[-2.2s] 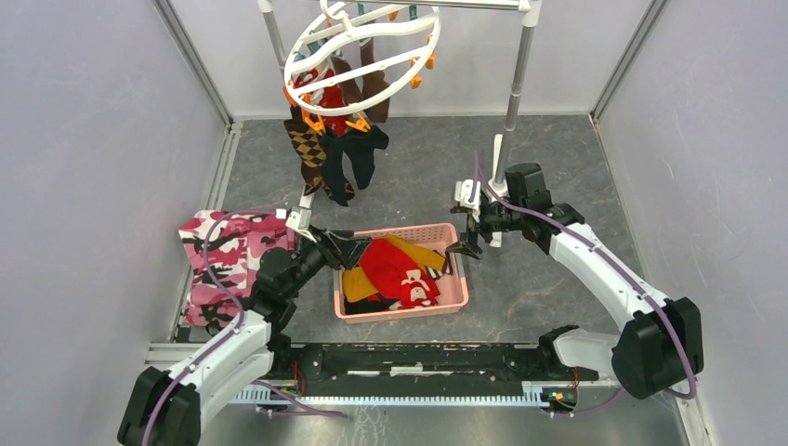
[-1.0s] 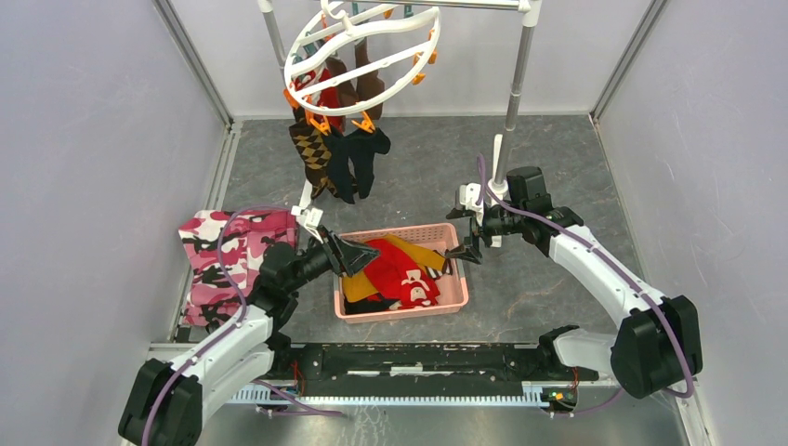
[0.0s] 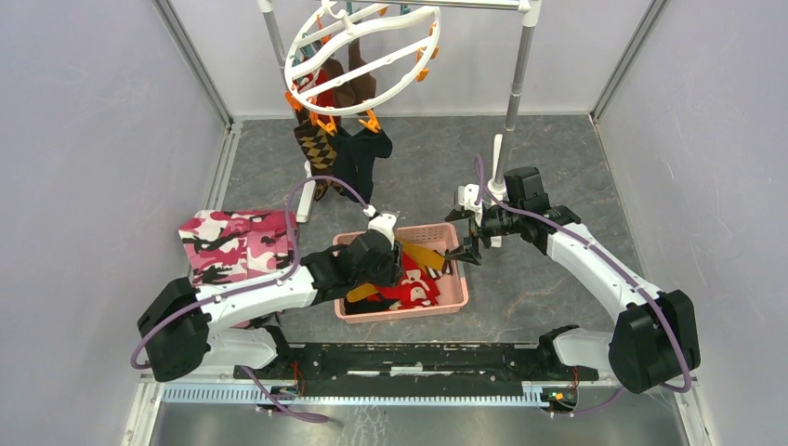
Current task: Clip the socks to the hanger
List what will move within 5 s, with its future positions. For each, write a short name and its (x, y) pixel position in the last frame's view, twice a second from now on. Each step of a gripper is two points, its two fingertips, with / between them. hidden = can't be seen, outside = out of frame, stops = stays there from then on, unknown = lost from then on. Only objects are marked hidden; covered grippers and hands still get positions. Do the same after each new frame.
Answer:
red sock with white pattern: (404, 274) (404, 274) (415, 267) (418, 267) (423, 265) (426, 262) (429, 258) (430, 256) (431, 254) (412, 252) (411, 250)
robot's left gripper: (390, 268)/(402, 271) (399, 267)/(400, 267) (411, 257)/(411, 257) (417, 255)/(417, 255) (395, 256)/(407, 261) (393, 262)/(410, 276) (403, 259)/(417, 276) (409, 262)/(421, 276) (427, 273)/(427, 273) (414, 241)/(414, 241) (421, 226)/(421, 226)
robot's right gripper: (445, 255)/(445, 220) (446, 256)/(446, 221) (446, 259)/(445, 224) (431, 274)/(427, 252) (428, 261)/(428, 260) (434, 254)/(434, 253) (436, 251)/(436, 250) (438, 248)/(438, 247) (439, 250)/(438, 243) (452, 241)/(448, 201) (443, 249)/(433, 209)

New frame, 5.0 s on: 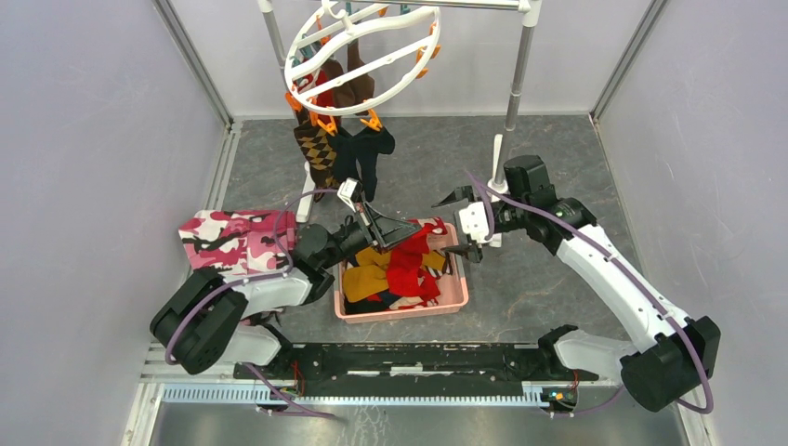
robot's left gripper: (421, 226)/(421, 226) (422, 222)/(422, 222) (412, 236)/(412, 239) (388, 240)/(401, 271) (414, 231)/(424, 263) (425, 239)/(425, 239) (413, 244)/(413, 244) (400, 238)/(400, 238) (404, 235)/(404, 235) (399, 230)/(399, 230) (395, 226)/(395, 226)
robot's right gripper: (441, 247)/(433, 207) (432, 223)/(432, 221) (441, 226)/(441, 226) (439, 236)/(439, 236) (437, 240)/(437, 240) (437, 241)/(437, 241) (445, 241)/(439, 203) (439, 243)/(431, 203) (436, 235)/(431, 198) (439, 166)/(440, 121) (435, 106)/(443, 70)

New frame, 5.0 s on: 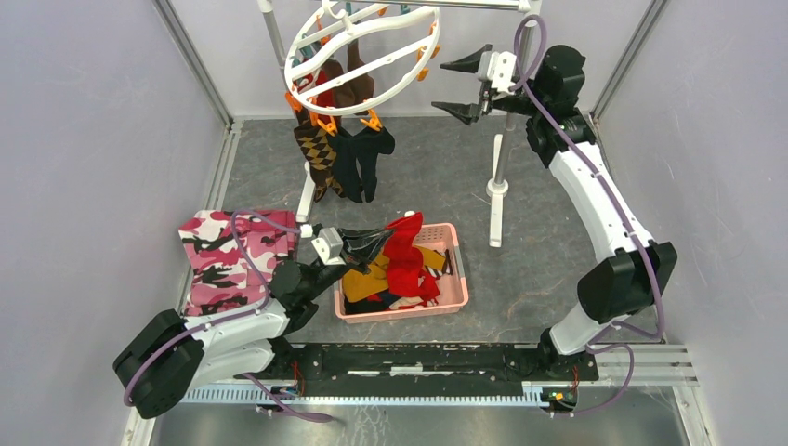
red sock with white pattern: (403, 239) (403, 240) (403, 240) (403, 240) (403, 240) (403, 240) (403, 240) (409, 216) (417, 182) (419, 148) (419, 130)
orange clip: (422, 74) (422, 74) (422, 74) (422, 74) (422, 74) (422, 75) (421, 76) (421, 80) (421, 84) stops
robot's left gripper: (395, 226)/(395, 226) (395, 227)/(395, 227) (395, 227)/(395, 227) (395, 227)/(395, 227) (396, 228)/(396, 228) (396, 228)/(396, 228) (396, 228)/(396, 228) (398, 216)/(398, 216) (412, 158)/(412, 158) (413, 132)/(413, 132) (411, 113)/(411, 113)
robot's right gripper: (433, 101)/(442, 66) (426, 88)/(434, 61) (418, 91)/(426, 66) (414, 85)/(423, 58) (412, 81)/(422, 53) (412, 76)/(421, 53) (414, 69)/(418, 58) (415, 65)/(415, 65) (417, 70)/(417, 70) stops

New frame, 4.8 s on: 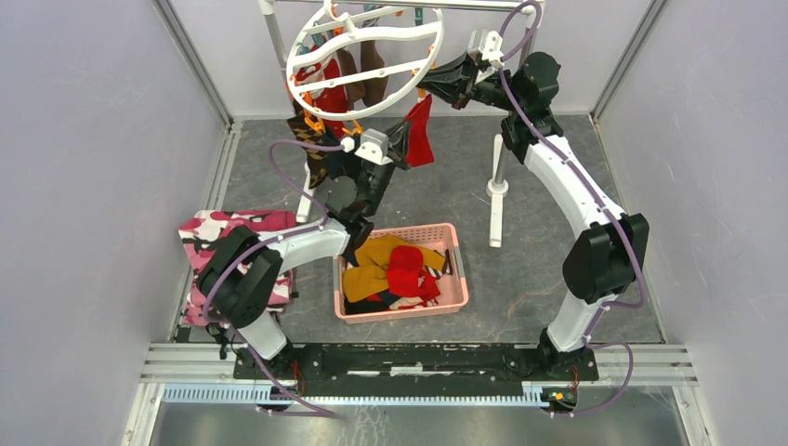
robot's left gripper: (411, 116)/(411, 116) (413, 110)/(413, 110) (415, 108)/(415, 108) (414, 108)/(414, 108) (413, 107)/(413, 107) (415, 108)/(415, 108) (414, 102)/(414, 102) (415, 100)/(415, 100) (415, 104)/(415, 104) (403, 108)/(414, 110) (392, 119)/(408, 124)
robot's right gripper: (416, 76)/(416, 76) (416, 77)/(416, 77) (416, 79)/(416, 79) (416, 79)/(416, 79) (416, 79)/(416, 79) (416, 79)/(416, 79) (416, 81)/(416, 81) (414, 85)/(416, 78) (412, 94)/(418, 72) (417, 101)/(427, 65) (431, 113)/(442, 76)

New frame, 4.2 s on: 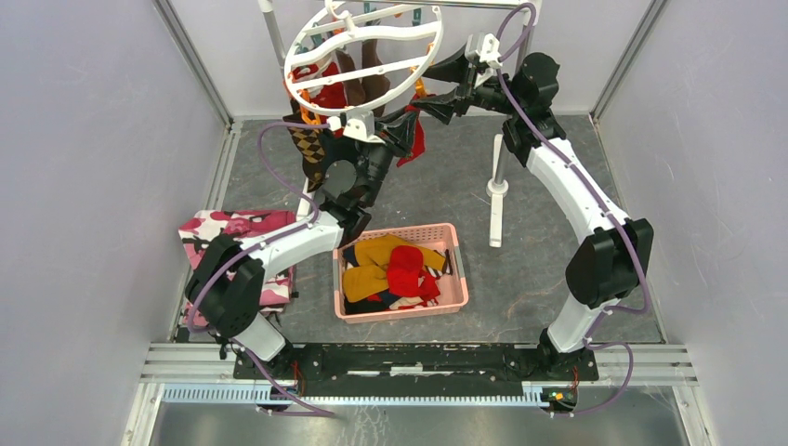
red sock with white pattern: (411, 131) (411, 131) (410, 131) (410, 131) (411, 126) (413, 125) (412, 126) (410, 128) (392, 136) (369, 142) (347, 146)
orange clip: (420, 86) (419, 87) (419, 87) (419, 87) (419, 87) (421, 87) (418, 88) (416, 91) (406, 98) (388, 106) (368, 113)
robot's left gripper: (411, 106)/(416, 107) (396, 112)/(409, 115) (391, 129)/(412, 139) (389, 156)/(417, 174) (401, 141)/(423, 153) (393, 125)/(412, 131) (399, 123)/(408, 125) (402, 128)/(402, 128) (381, 132)/(381, 132) (356, 139)/(356, 139) (333, 143)/(333, 143)
robot's right gripper: (412, 99)/(420, 72) (425, 103)/(436, 66) (439, 120)/(449, 83) (458, 183)/(471, 147) (457, 213)/(467, 179) (456, 214)/(465, 180) (456, 216)/(464, 182) stops

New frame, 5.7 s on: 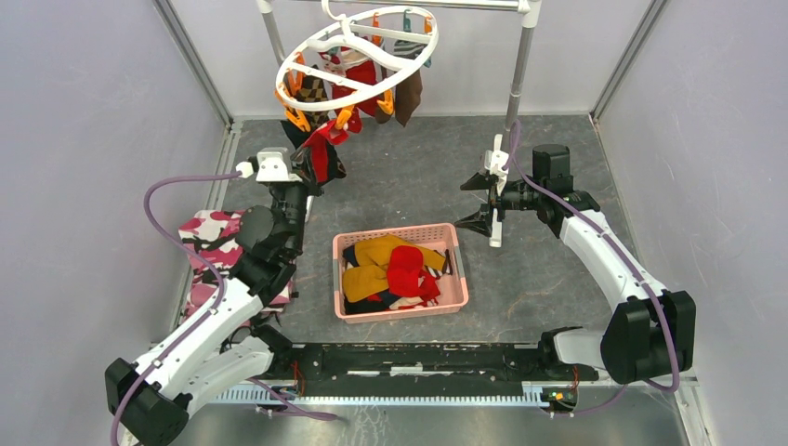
red sock with white pattern: (321, 150) (307, 150) (306, 151) (327, 148) (352, 142) (345, 158) (367, 146) (366, 153) (357, 151) (365, 150) (364, 151)
orange clip: (343, 117) (324, 116) (318, 117) (330, 116) (346, 114) (350, 117) (362, 111) stops
red sock: (408, 272) (408, 272) (408, 272) (408, 272) (408, 272) (408, 272) (408, 272) (406, 272) (418, 241) stops
robot's left gripper: (306, 144)/(306, 144) (288, 145)/(288, 145) (292, 144)/(292, 144) (289, 150)/(299, 149) (287, 174)/(313, 175) (324, 209)/(349, 221) (339, 233)/(358, 241) (343, 239)/(360, 241) (354, 243)/(367, 244) (377, 245)/(383, 247) (397, 246)/(405, 260)
robot's right gripper: (456, 222)/(461, 188) (455, 223)/(461, 188) (455, 223)/(460, 189) (455, 224)/(460, 190) (452, 228)/(455, 194) (441, 266)/(431, 233) (426, 276)/(416, 249) (417, 274)/(415, 268) (422, 230)/(422, 230) (433, 223)/(433, 223) (430, 228)/(430, 228)

